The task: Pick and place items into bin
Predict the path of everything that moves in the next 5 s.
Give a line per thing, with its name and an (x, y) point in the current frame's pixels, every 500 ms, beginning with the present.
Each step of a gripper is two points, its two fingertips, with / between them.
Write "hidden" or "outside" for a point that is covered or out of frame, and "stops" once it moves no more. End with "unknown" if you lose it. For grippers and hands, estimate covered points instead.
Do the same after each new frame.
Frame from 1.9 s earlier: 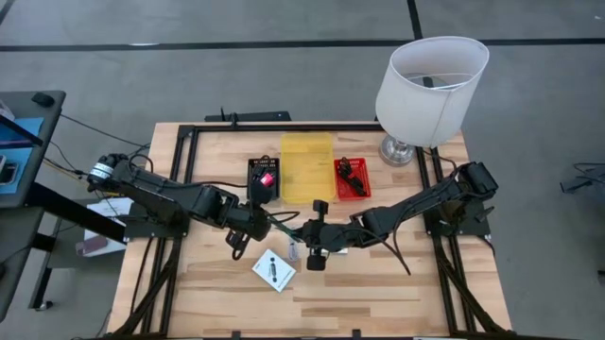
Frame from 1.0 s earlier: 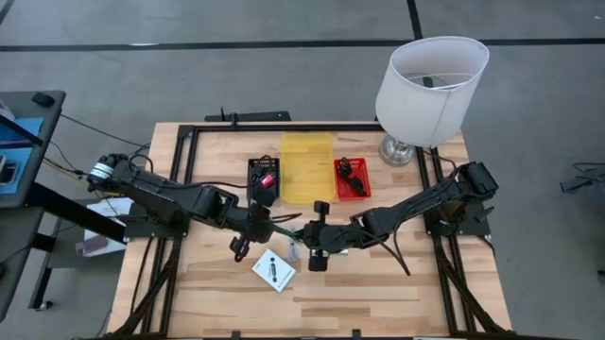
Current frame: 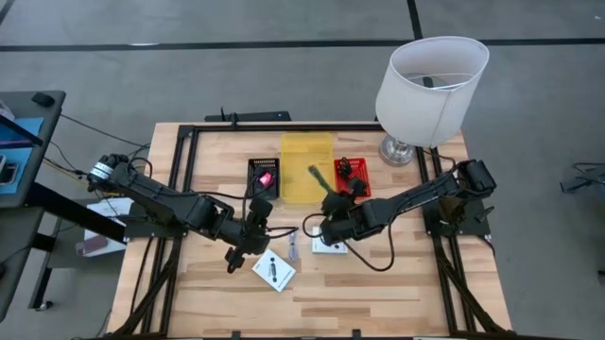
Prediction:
green bundled cable: (323, 182) (345, 176) (348, 176) (352, 176) (361, 186) (365, 188) stops
robot's left gripper: (269, 231)/(265, 241) (269, 231)/(265, 241) (269, 231)/(265, 241) (269, 232)/(265, 241) (269, 232)/(265, 241) (269, 232)/(265, 241) (270, 244)/(265, 253) (264, 250)/(259, 258) (280, 237)/(274, 245) (285, 228)/(279, 235) (292, 236)/(285, 242)
robot's right gripper: (333, 193)/(333, 192) (354, 188)/(354, 187) (355, 186)/(356, 185) (355, 185)/(357, 183) (354, 187)/(359, 182) (353, 189)/(358, 183) (337, 212)/(342, 206) (339, 238)/(343, 231) (348, 239)/(352, 232) stops

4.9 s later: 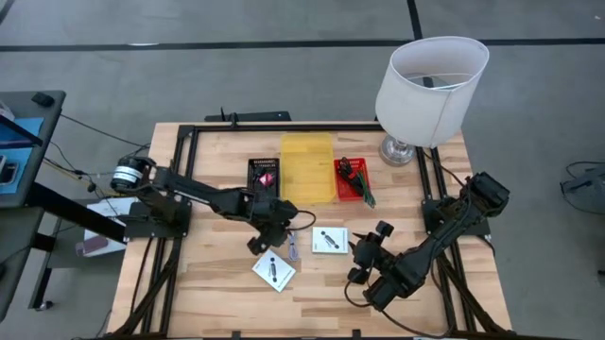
lavender bundled cable: (293, 245) (293, 245) (293, 245) (293, 245) (293, 245) (293, 245) (293, 245) (294, 245) (297, 241) (300, 235) (293, 211)
robot's left gripper: (290, 236)/(283, 242) (295, 225)/(288, 230) (289, 235)/(282, 238) (291, 233)/(284, 236) (291, 234)/(283, 235) (295, 234)/(287, 235) (295, 238)/(289, 238) (298, 239)/(295, 239) (298, 230)/(298, 230) (299, 226)/(299, 226) (298, 205)/(298, 205)
robot's right gripper: (349, 241)/(353, 234) (351, 241)/(355, 234) (350, 242)/(354, 235) (350, 242)/(354, 235) (350, 243)/(354, 236) (350, 243)/(354, 236) (350, 244)/(354, 237) (350, 244)/(354, 237) (350, 244)/(354, 237) (347, 242)/(351, 235) (338, 227)/(344, 220)

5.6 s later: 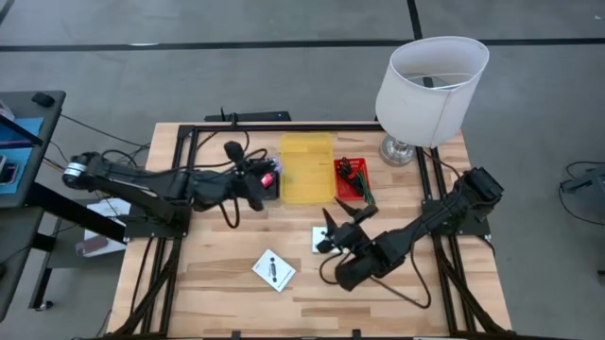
lavender bundled cable: (276, 167) (278, 184) (279, 190) (280, 194) (280, 194) (280, 193) (283, 189) (301, 182) (334, 164) hidden hidden
robot's left gripper: (273, 163)/(273, 163) (276, 184)/(276, 184) (278, 192)/(278, 192) (279, 193)/(279, 193) (279, 194)/(279, 194) (279, 193)/(279, 194) (273, 183)/(274, 193) (258, 178)/(259, 189) stops
robot's right gripper: (324, 207)/(335, 198) (295, 228)/(303, 211) (286, 216)/(295, 198) (277, 206)/(285, 188) (275, 195)/(282, 180) (278, 191)/(279, 188) (280, 188)/(281, 186) (299, 178)/(300, 177) (333, 162)/(334, 162) (347, 166)/(347, 165) (348, 173)/(349, 172)

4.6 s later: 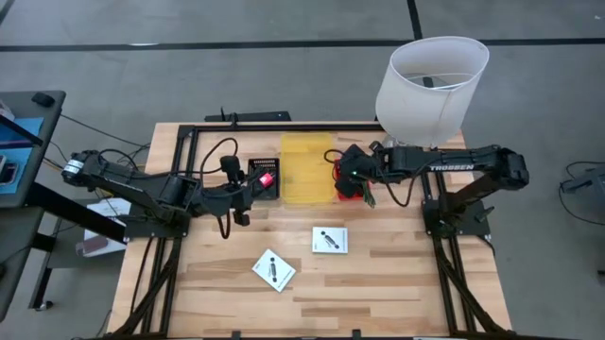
robot's left gripper: (261, 176)/(263, 188) (261, 179)/(263, 191) (263, 183)/(264, 196) (263, 184)/(264, 196) (263, 184)/(264, 196) (263, 184)/(264, 196) (263, 184)/(264, 196) (263, 184)/(264, 196) (263, 184)/(264, 196) (263, 184)/(264, 196) (264, 188)/(265, 201)
robot's right gripper: (348, 168)/(348, 167) (348, 173)/(349, 172) (348, 174)/(349, 172) (347, 174)/(349, 172) (348, 173)/(350, 171) (350, 168)/(352, 166) (348, 170)/(353, 166) (348, 170)/(353, 166) (344, 185)/(348, 179) (341, 221)/(347, 206) (341, 243)/(347, 228)

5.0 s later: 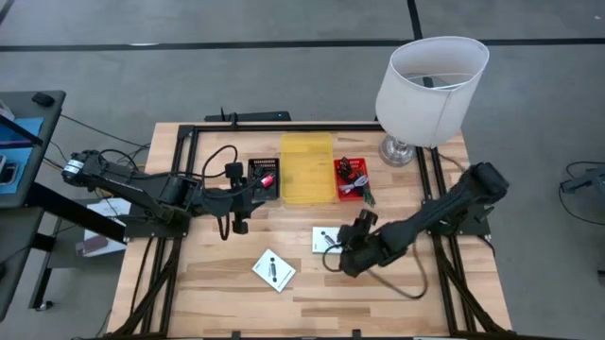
robot's right gripper: (341, 243)/(347, 228) (327, 256)/(332, 240) (313, 265)/(316, 248) (327, 256)/(333, 238) (326, 260)/(330, 242) (329, 257)/(334, 238) (334, 255)/(337, 237) (338, 260)/(342, 242) (341, 255)/(351, 240) (346, 258)/(354, 242) (347, 257)/(353, 241)

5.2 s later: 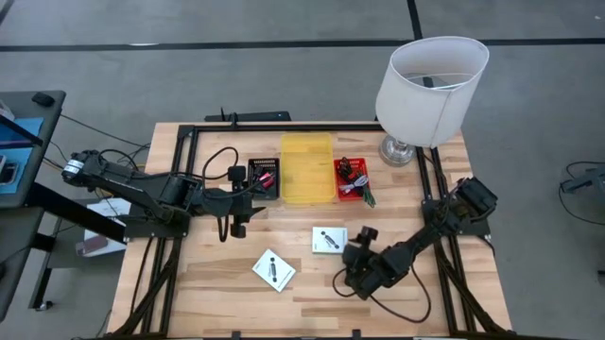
robot's right gripper: (343, 257)/(349, 240) (343, 255)/(348, 238) (339, 256)/(341, 239) (338, 254)/(340, 237) (339, 253)/(340, 239) (337, 251)/(337, 246) (337, 250)/(337, 250) (337, 247)/(337, 247) (338, 243)/(338, 243) (340, 252)/(341, 243) (342, 243)/(344, 232)

